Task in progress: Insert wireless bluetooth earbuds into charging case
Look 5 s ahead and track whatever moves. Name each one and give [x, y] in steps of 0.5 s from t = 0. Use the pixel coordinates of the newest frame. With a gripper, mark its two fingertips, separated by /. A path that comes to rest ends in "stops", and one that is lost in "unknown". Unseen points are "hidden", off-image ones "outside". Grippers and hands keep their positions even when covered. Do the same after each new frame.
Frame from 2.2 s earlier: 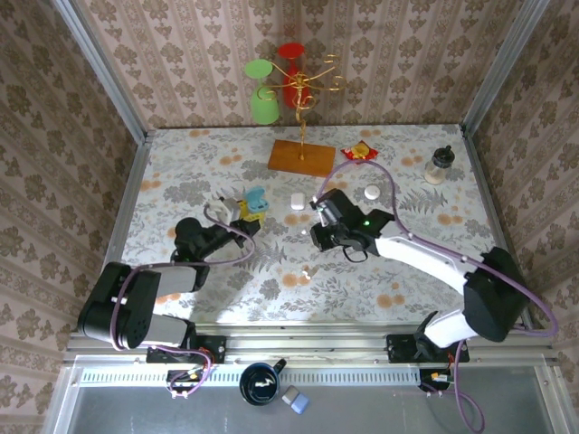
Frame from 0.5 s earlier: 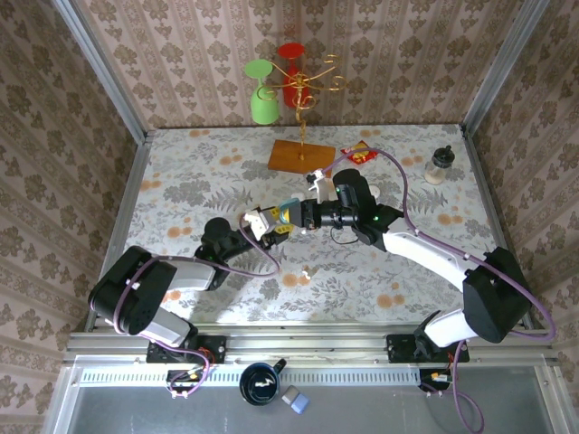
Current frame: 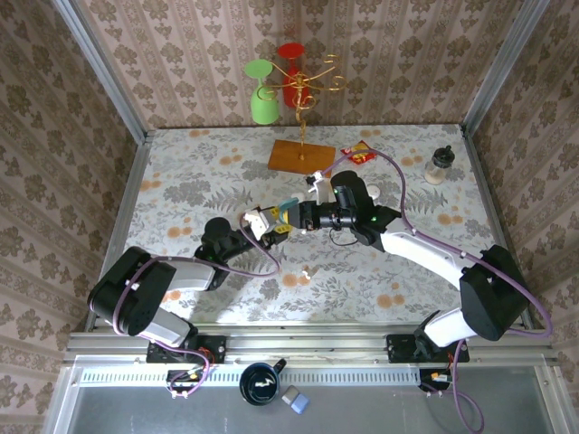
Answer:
blue earbud charging case: [288, 211] [287, 210] [286, 213] [284, 211] [285, 202] [294, 200] [312, 206] [330, 213] [341, 229] stops
robot's left gripper: [288, 213]/[294, 222] [287, 212]/[293, 221] [286, 211]/[292, 221] [283, 208]/[289, 217] [282, 201]/[289, 210] [286, 194]/[293, 203] [282, 187]/[296, 208] [274, 198]/[294, 228] [279, 214]/[294, 245] [277, 209]/[294, 238] [276, 207]/[293, 237]
robot's right gripper: [283, 214]/[288, 212] [285, 212]/[294, 209] [282, 192]/[291, 187] [283, 204]/[294, 200] [299, 195]/[306, 199] [291, 192]/[291, 199] [291, 194]/[292, 197] [333, 205]/[336, 209] [341, 222]/[347, 226] [353, 195]/[374, 198] [364, 186]/[387, 183]

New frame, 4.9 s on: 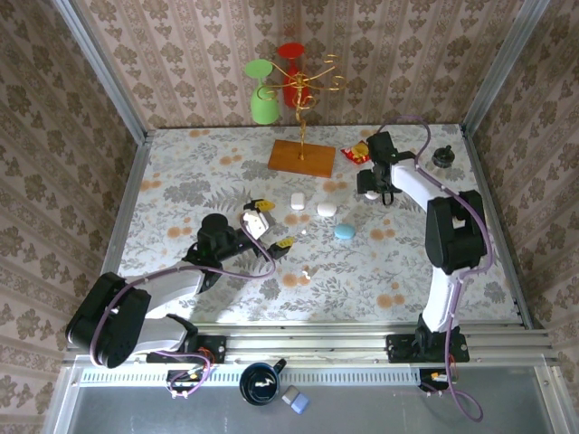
round white charging case: [372, 193] [371, 193] [369, 196] hidden hidden hidden hidden hidden [311, 201] stops
robot's left gripper: [276, 207]/[293, 237] [277, 208]/[294, 238] [277, 209]/[294, 238] [281, 204]/[300, 228] [304, 199]/[323, 220] [316, 188]/[332, 202] [327, 188]/[335, 195] [326, 194]/[330, 198] [313, 201]/[315, 205] [314, 204]/[315, 207] [310, 197]/[313, 209]
robot's right gripper: [364, 184]/[386, 183] [360, 189]/[380, 183] [361, 191]/[373, 187] [352, 180]/[364, 181] [338, 180]/[348, 182] [325, 185]/[334, 187] [323, 185]/[332, 187] [320, 186]/[335, 187] [330, 195]/[337, 187] [318, 204]/[318, 201] [317, 202]/[318, 200]

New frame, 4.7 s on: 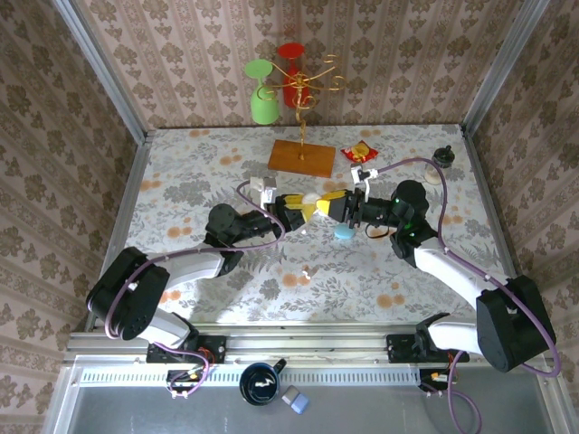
round white charging case: [311, 201] [311, 201] [314, 204] [308, 210] [302, 212] [301, 212] [301, 212] [297, 213] [291, 213] [289, 212] [283, 211]
robot's left gripper: [313, 203]/[314, 207] [297, 195]/[303, 206] [294, 210]/[302, 224] [297, 219]/[303, 235] [302, 216]/[307, 228] [303, 214]/[306, 222] [303, 216]/[305, 221] [300, 219]/[302, 224] [288, 215]/[291, 220] stops
robot's right gripper: [318, 203]/[319, 201] [318, 199]/[319, 196] [319, 201]/[321, 198] [312, 209]/[314, 206] [307, 210]/[309, 207] [306, 211]/[308, 208] [304, 214]/[309, 203] [303, 193]/[315, 182] [302, 195]/[314, 183] [294, 206]/[304, 191] [293, 207]/[304, 193]

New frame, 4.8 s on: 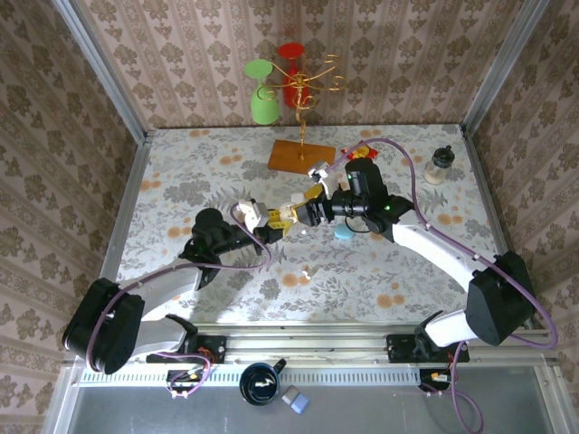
round white charging case: [289, 212] [275, 208] [262, 203] [254, 200] [253, 199] [255, 201] [244, 201] [231, 200] [217, 199] stops
robot's left gripper: [289, 218]/[291, 222] [275, 216]/[277, 220] [256, 204]/[259, 207] [253, 203]/[257, 206] [252, 203]/[256, 207] [255, 206]/[258, 209] [253, 206]/[256, 209] [220, 202]/[224, 203] stops
robot's right gripper: [293, 207]/[304, 193] [307, 200]/[322, 192] [301, 235]/[317, 233] [288, 219]/[303, 216] [285, 222]/[299, 218] [289, 227]/[304, 223] [294, 235]/[309, 230] [287, 231]/[298, 219] [294, 234]/[301, 224] [300, 235]/[305, 227] [302, 235]/[307, 227]

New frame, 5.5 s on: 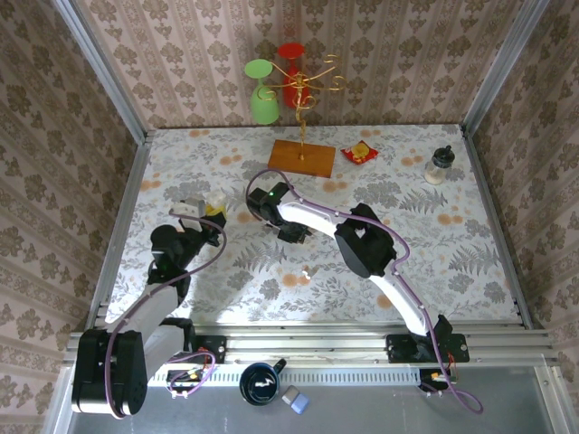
round white charging case: [216, 199] [218, 200] [227, 203] [252, 207] [276, 211] [278, 211] [278, 212] [278, 212] [275, 207] stops
robot's left gripper: [219, 205]/[223, 207] [220, 206]/[224, 207] [229, 208]/[233, 209] [258, 210]/[260, 213] [277, 216]/[279, 219] [280, 216]/[282, 220] [281, 217]/[282, 221] [280, 216]/[282, 220] [277, 211]/[278, 215] stops
robot's right gripper: [302, 235]/[305, 227] [301, 234]/[304, 228] [298, 212]/[303, 208] [289, 204]/[294, 200] [279, 205]/[282, 201] [277, 207]/[280, 203] [275, 206]/[278, 202] [274, 206]/[277, 202] [274, 204]/[277, 200] [272, 206]/[276, 201] [272, 205]/[280, 196]

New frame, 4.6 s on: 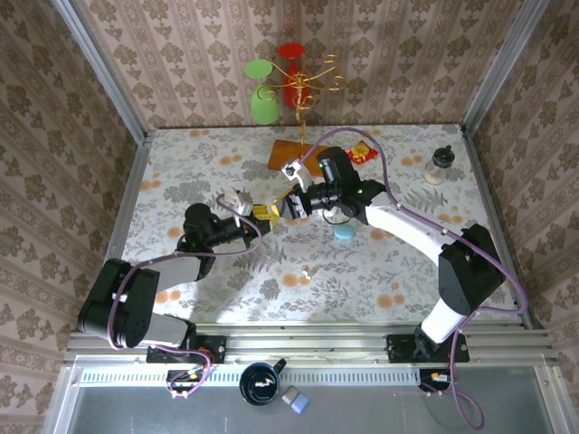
round white charging case: [274, 207] [275, 206] [275, 206] [274, 206] [272, 207] [266, 206] [257, 203] [248, 200] stops
white earbud: [277, 214] [280, 213] [281, 212] [280, 212] [277, 213] [270, 211] [260, 207] [250, 203] stops
white earbud: [307, 274] [307, 274] [307, 274] [307, 274] [307, 274] [307, 274] [307, 274] [307, 274] [312, 271] [319, 268] [324, 265]
robot's left gripper: [276, 212]/[278, 215] [276, 211]/[278, 214] [276, 210]/[278, 214] [276, 211]/[278, 215] [275, 213]/[277, 216] [260, 212]/[262, 215] [250, 202]/[253, 206] stops
robot's right gripper: [271, 207]/[275, 201] [274, 205]/[281, 196] [279, 202]/[280, 200] [276, 201]/[277, 199] [271, 204]/[273, 202] [295, 209]/[307, 200] [290, 259]/[305, 254] [282, 278]/[294, 272] [291, 270]/[304, 265] [304, 256]/[318, 252] [319, 257]/[334, 255]

